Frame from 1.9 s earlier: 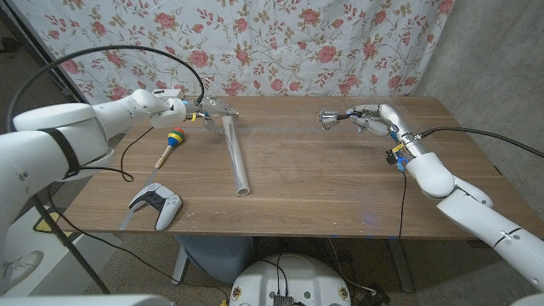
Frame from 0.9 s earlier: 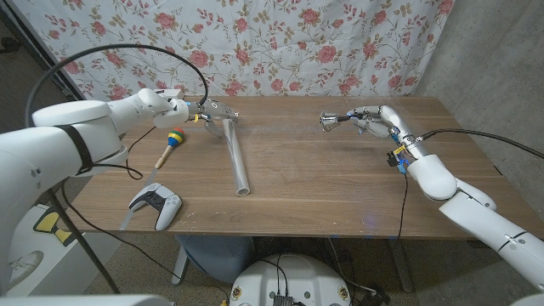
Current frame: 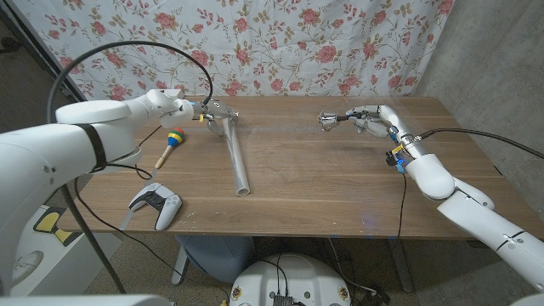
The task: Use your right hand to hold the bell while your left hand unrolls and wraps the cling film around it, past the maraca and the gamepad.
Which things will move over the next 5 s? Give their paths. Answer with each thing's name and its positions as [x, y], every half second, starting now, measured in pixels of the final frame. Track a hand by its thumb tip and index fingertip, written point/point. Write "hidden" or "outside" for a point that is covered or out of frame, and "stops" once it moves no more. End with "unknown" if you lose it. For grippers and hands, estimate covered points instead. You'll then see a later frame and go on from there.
cling film roll: [235, 154] [235, 154] [236, 153] [238, 153] [240, 152] [250, 149] [258, 144] [262, 144] [266, 141] [270, 138] [271, 137]
left robot hand: [223, 135]/[237, 120] [223, 136]/[237, 122] [225, 136]/[238, 122] [227, 135]/[239, 121] [229, 133]/[241, 120] [230, 133]/[242, 121] [230, 134]/[243, 122] [232, 135]/[245, 124] [234, 136]/[248, 125] stops

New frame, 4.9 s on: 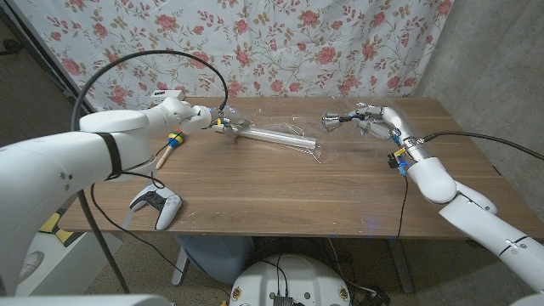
cling film roll: [271, 137] [271, 138] [272, 139] [273, 136] [277, 135] [282, 138] [286, 136] [291, 129] [292, 122] [292, 112] [293, 104]
left robot hand: [235, 137]/[249, 125] [236, 137]/[249, 125] [236, 138]/[249, 126] [240, 138]/[251, 126] [248, 141]/[253, 127] [254, 143]/[256, 129] [256, 142]/[257, 128] [258, 135]/[260, 120] [258, 129]/[260, 113] [258, 122]/[257, 107] [259, 116]/[256, 102]

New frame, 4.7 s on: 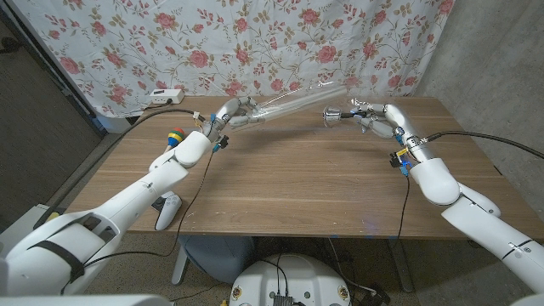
silver hand bell with dark handle: [338, 116] [336, 117] [334, 118] [332, 118] [329, 119] [325, 120] [322, 119] [322, 116] [322, 114] stops
cling film roll: [292, 107] [294, 101] [297, 95] [300, 88] [303, 84] [311, 82] [317, 83] [323, 85] [327, 90] [330, 98] [332, 108]
left robot hand: [258, 119]/[256, 105] [259, 114]/[257, 101] [262, 110]/[258, 96] [266, 105]/[260, 90] [269, 101]/[263, 86] [273, 99]/[267, 85] [276, 99]/[270, 84] [279, 99]/[272, 85] [281, 104]/[275, 89] [283, 109]/[278, 94] [284, 117]/[280, 101]
right robot hand: [354, 116]/[351, 110] [353, 117]/[349, 111] [351, 118]/[347, 112] [349, 118]/[345, 112] [345, 119]/[342, 113] [341, 120]/[337, 114] [338, 119]/[335, 113] [337, 116]/[334, 110] [337, 114]/[335, 109] stops

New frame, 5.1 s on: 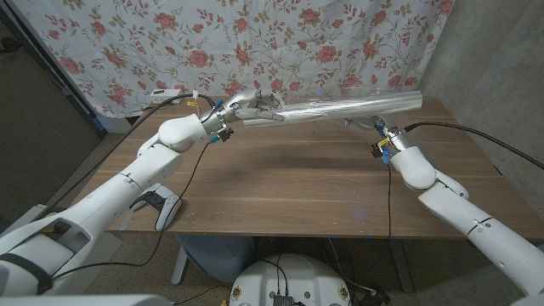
silver hand bell with dark handle: [323, 110] [326, 106] [330, 102] [334, 99] [338, 95] [342, 92] [344, 86] [341, 83] [333, 86] stops
cling film roll: [332, 110] [330, 115] [327, 123] [330, 132] [333, 149] [330, 163] [326, 171] [324, 174] [321, 176] [317, 177] [313, 174]
left robot hand: [284, 118]/[280, 103] [281, 122]/[280, 107] [279, 128]/[278, 113] [280, 133]/[280, 117] [281, 143]/[283, 128] [280, 153]/[283, 139] [277, 160]/[282, 144] [277, 162]/[282, 147] [277, 163]/[282, 148] [276, 162]/[281, 146] [276, 159]/[281, 143]
right robot hand: [338, 110]/[337, 105] [341, 107]/[340, 101] [346, 104]/[345, 98] [350, 101]/[350, 95] [354, 97]/[354, 91] [358, 94]/[360, 88] [361, 90]/[364, 84] [358, 88]/[361, 82] [352, 91]/[356, 85] stops

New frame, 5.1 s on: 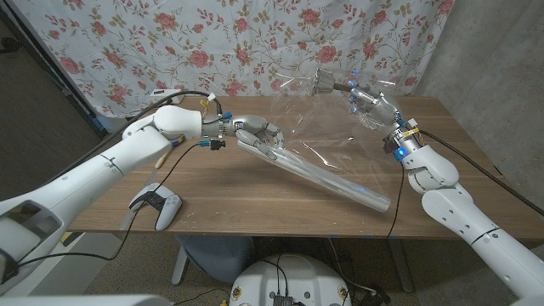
silver hand bell with dark handle: [329, 84] [328, 85] [325, 88] [321, 91] [318, 94] [319, 98] [317, 104] [314, 111] [310, 118] [303, 123] [296, 128]
cling film roll: [313, 173] [310, 169] [308, 163] [307, 156] [308, 150] [308, 141] [308, 134] [308, 127] [307, 119] [307, 110] [306, 102]
left robot hand: [275, 158]/[280, 143] [275, 154]/[280, 139] [274, 150]/[279, 136] [275, 145]/[280, 131] [277, 140]/[280, 125] [278, 134]/[281, 119] [278, 128]/[281, 113] [278, 123]/[280, 108] [275, 116]/[277, 101] [271, 107]/[272, 91] [267, 100]/[268, 84]
right robot hand: [349, 92]/[352, 85] [348, 93]/[352, 86] [346, 96]/[351, 88] [345, 98]/[348, 90] [342, 102]/[345, 93] [342, 105]/[344, 96] [340, 110]/[341, 101] [337, 115]/[337, 106] [333, 120]/[332, 111] [326, 124]/[324, 115] [319, 128]/[316, 120]

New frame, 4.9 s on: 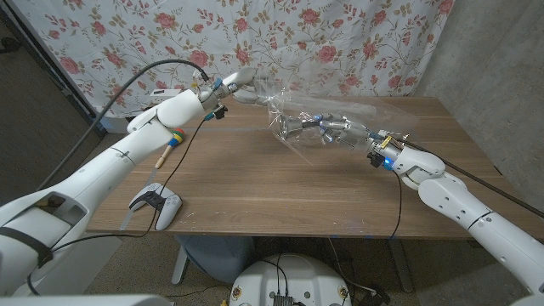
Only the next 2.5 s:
silver hand bell with dark handle: [298, 126] [293, 132] [291, 136] stops
cling film roll: [306, 104] [306, 98] [304, 91] [305, 88] stops
left robot hand: [268, 101]/[269, 85] [264, 96]/[265, 80] [259, 90]/[260, 75] [257, 89]/[258, 73] [255, 90]/[257, 75] [252, 90]/[256, 75]
right robot hand: [320, 127]/[318, 119] [315, 131]/[312, 123] [312, 135]/[309, 127] [310, 135]/[307, 128] stops

